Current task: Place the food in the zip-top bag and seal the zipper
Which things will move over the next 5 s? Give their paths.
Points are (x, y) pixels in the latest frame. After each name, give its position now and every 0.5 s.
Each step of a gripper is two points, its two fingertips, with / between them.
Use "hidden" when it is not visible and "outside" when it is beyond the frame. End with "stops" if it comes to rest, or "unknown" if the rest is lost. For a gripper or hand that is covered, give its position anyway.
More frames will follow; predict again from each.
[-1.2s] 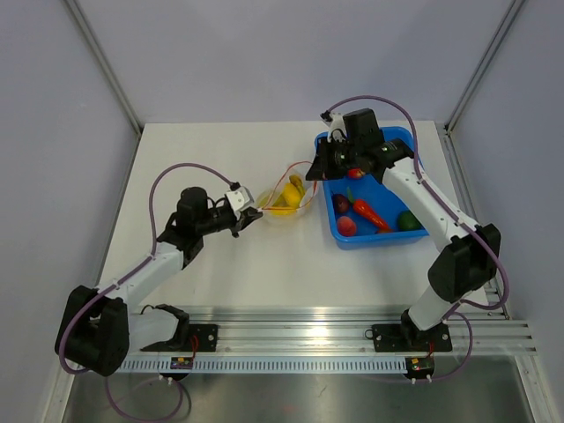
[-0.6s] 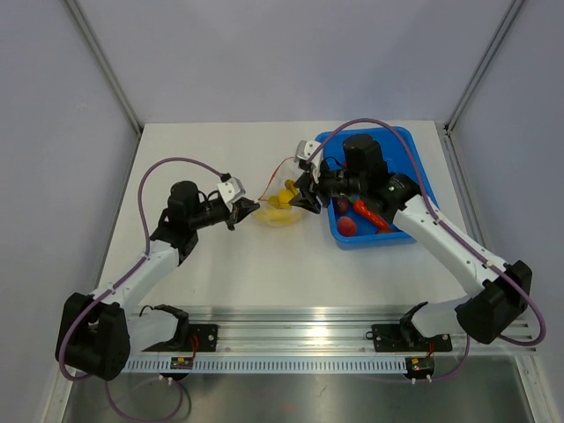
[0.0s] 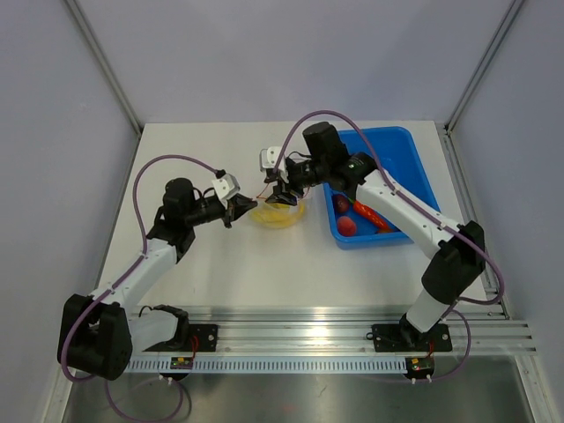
clear zip-top bag with red zipper: (281, 202) (280, 204) (279, 205) (279, 205) (276, 206) (269, 205) (263, 196) (258, 189) (267, 188) (280, 186) (282, 187)
yellow banana bunch: (279, 211) (278, 212) (278, 213) (278, 213) (274, 215) (268, 217) (264, 214) (256, 206) (269, 203) (285, 196) (285, 195)
robot's left gripper: (257, 202)/(257, 202) (257, 202)/(257, 202) (256, 203)/(256, 203) (257, 203)/(257, 205) (253, 202)/(253, 202) (236, 189)/(236, 189) (224, 180)/(224, 180) (212, 168)/(212, 168) (204, 165)/(204, 165) (199, 140)/(199, 140) (194, 125)/(195, 125)
robot's right gripper: (266, 201)/(264, 183) (256, 205)/(254, 192) (254, 201)/(253, 199) (254, 200)/(254, 200) (253, 198)/(253, 198) (262, 186)/(262, 186) (285, 170)/(285, 170) (297, 163)/(297, 163) (311, 168)/(311, 168) (305, 141)/(305, 141) (298, 215)/(306, 185)

